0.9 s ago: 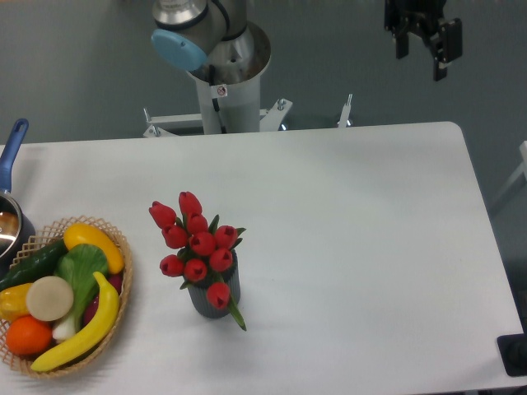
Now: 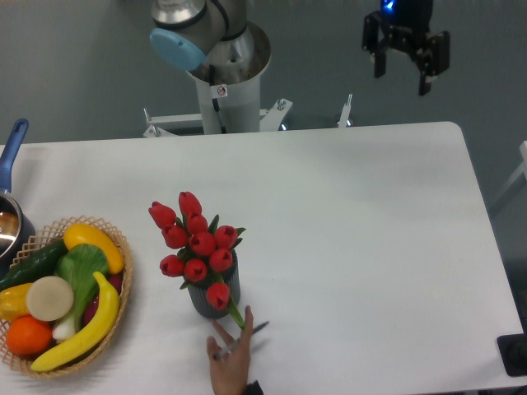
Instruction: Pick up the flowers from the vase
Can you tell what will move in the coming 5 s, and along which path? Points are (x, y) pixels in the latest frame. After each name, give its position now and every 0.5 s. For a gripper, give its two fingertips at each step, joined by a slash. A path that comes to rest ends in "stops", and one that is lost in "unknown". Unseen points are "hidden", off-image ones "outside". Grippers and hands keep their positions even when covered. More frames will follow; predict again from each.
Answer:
red tulip bouquet: (200, 250) (196, 241) (192, 232) (190, 227) stops
dark gray ribbed vase: (213, 281) (212, 273) (211, 264) (211, 259) stops
gripper: (421, 92)/(380, 76) (391, 116)/(345, 102) (373, 126)/(327, 111) (356, 143)/(308, 127) (319, 176)/(276, 154) (289, 200)/(248, 172) (268, 214)/(229, 183) (258, 220)/(220, 188) (243, 235)/(209, 201) (235, 241)/(202, 206) (226, 247)/(194, 211)

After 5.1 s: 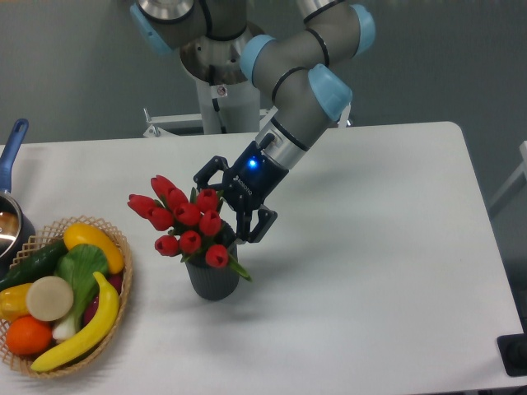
red tulip bouquet: (190, 227) (190, 227) (189, 229) (188, 229) (190, 224) (188, 211) (187, 196) (190, 178) (193, 161) (196, 143) (314, 128)
gripper: (225, 247)/(194, 211) (218, 254)/(187, 217) (208, 253)/(184, 223) (204, 251)/(188, 231) (206, 248)/(190, 228) (201, 235)/(183, 216) (201, 224)/(180, 204) (206, 208)/(183, 188) (206, 192)/(181, 173) (209, 181)/(181, 161) (299, 169)/(266, 154)

